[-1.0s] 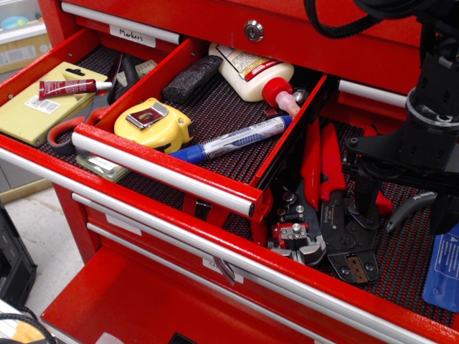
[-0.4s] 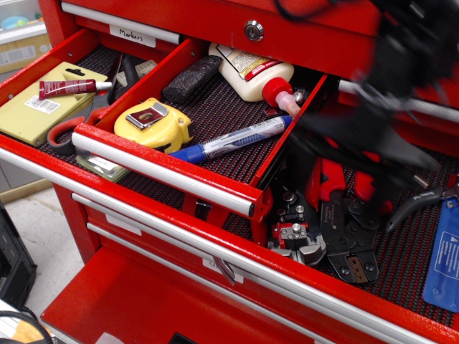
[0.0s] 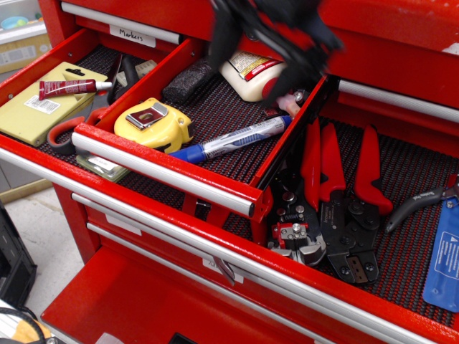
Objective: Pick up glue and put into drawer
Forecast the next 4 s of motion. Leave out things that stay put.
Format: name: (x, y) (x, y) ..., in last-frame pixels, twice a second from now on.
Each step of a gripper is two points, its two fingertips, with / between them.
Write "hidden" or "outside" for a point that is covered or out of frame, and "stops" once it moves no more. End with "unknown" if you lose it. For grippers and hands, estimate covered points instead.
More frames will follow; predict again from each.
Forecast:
small dark red glue tube: (73, 87) (73, 87) (73, 87) (73, 87) (73, 87) (73, 87) (73, 92) (113, 62) (218, 38)
black robot gripper: (214, 70)/(271, 102) (163, 27)/(193, 61) (132, 2)/(146, 37) (109, 28)/(127, 63) (87, 62)/(107, 100) (75, 69)/(87, 103) (78, 87)/(83, 102) (120, 57)/(127, 70) (231, 35)/(240, 49)

